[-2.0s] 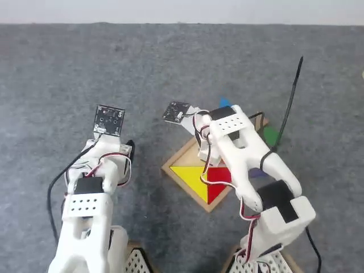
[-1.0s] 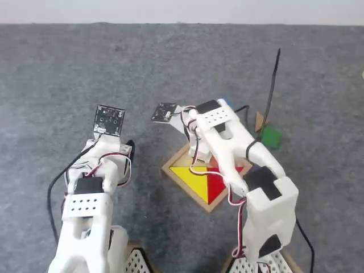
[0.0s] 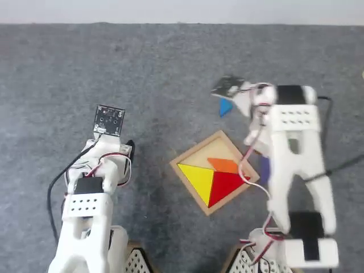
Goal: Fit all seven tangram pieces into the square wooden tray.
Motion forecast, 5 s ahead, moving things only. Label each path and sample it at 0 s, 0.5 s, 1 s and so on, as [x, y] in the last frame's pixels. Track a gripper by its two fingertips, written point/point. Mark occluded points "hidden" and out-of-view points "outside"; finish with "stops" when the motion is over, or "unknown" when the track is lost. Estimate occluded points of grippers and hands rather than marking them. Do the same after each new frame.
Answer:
orange parallelogram: [224, 165] hidden [224, 165] [221, 161] [212, 156] [201, 154] [203, 152] [222, 147] hidden hidden hidden
right gripper: [263, 151]/[271, 139] [237, 162]/[244, 149] [225, 168]/[233, 155] [222, 166]/[229, 153] [214, 160]/[220, 148] [205, 157]/[210, 145] [206, 154]/[211, 142] [223, 147]/[229, 136] [287, 147]/[294, 137] [325, 156]/[334, 146] [332, 165]/[341, 156]

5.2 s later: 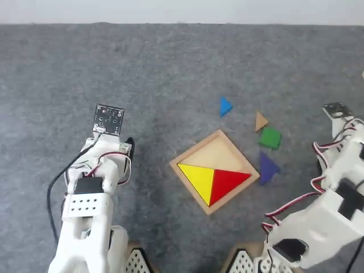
orange parallelogram: hidden hidden hidden [298, 151] [234, 146] [219, 154] [220, 155] hidden hidden [222, 160] [230, 159]
right gripper: [334, 169]/[344, 160] [331, 174]/[340, 164] [331, 174]/[341, 166] [304, 154]/[314, 147] [240, 150]/[245, 138] [226, 159]/[229, 146] [226, 161]/[229, 147] [217, 159]/[220, 146] [210, 158]/[214, 145] [219, 158]/[223, 145] [233, 163]/[238, 150]

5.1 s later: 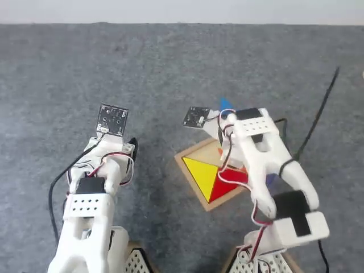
orange parallelogram: [232, 159] [229, 158] [227, 158] hidden hidden [239, 152] hidden [239, 158] hidden hidden [226, 157]
right gripper: [236, 164]/[241, 151] [230, 159]/[238, 149] [227, 159]/[236, 149] [235, 162]/[243, 152] [239, 158]/[249, 148] [249, 165]/[257, 157] [242, 168]/[249, 160] [240, 163]/[246, 156] [226, 161]/[231, 155] [227, 161]/[232, 156] [243, 162]/[248, 156]

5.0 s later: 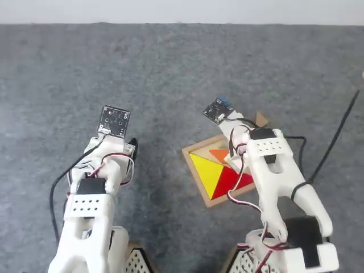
right gripper: [243, 162]/[248, 156] [241, 154]/[245, 150] [238, 147]/[242, 143] [242, 135]/[247, 133] [227, 148]/[233, 146] [225, 151]/[230, 148] [251, 142]/[256, 140] [268, 136]/[273, 135] [247, 143]/[253, 141] [227, 149]/[232, 147] [245, 133]/[250, 131]

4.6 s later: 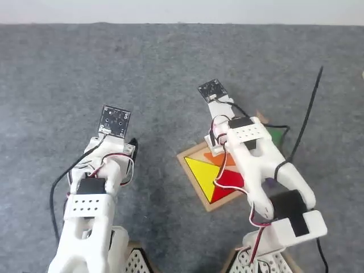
orange parallelogram: [223, 159] [223, 159] [223, 159] [223, 159] [223, 159] [223, 159] [223, 160] [220, 160] [216, 159] [209, 158] hidden
right gripper: [224, 150]/[229, 147] [248, 130]/[253, 128] [319, 129]/[324, 130] [318, 139]/[323, 139] [259, 147]/[263, 144] [235, 148]/[240, 145] [233, 149]/[238, 146] [231, 152]/[236, 149] [228, 156]/[233, 153] [217, 158]/[222, 155] [212, 160]/[217, 156]

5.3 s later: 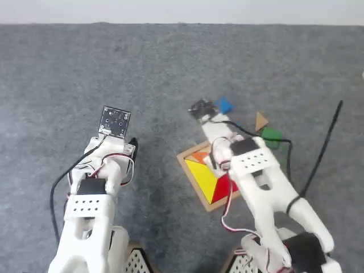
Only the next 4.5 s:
right gripper: [224, 165]/[229, 162] [224, 163]/[229, 160] [225, 161]/[229, 158] [225, 159]/[230, 156] [239, 146]/[248, 142] [254, 132]/[265, 128] [257, 126]/[269, 121] [252, 125]/[262, 120] [240, 131]/[249, 127] [224, 143]/[233, 138]

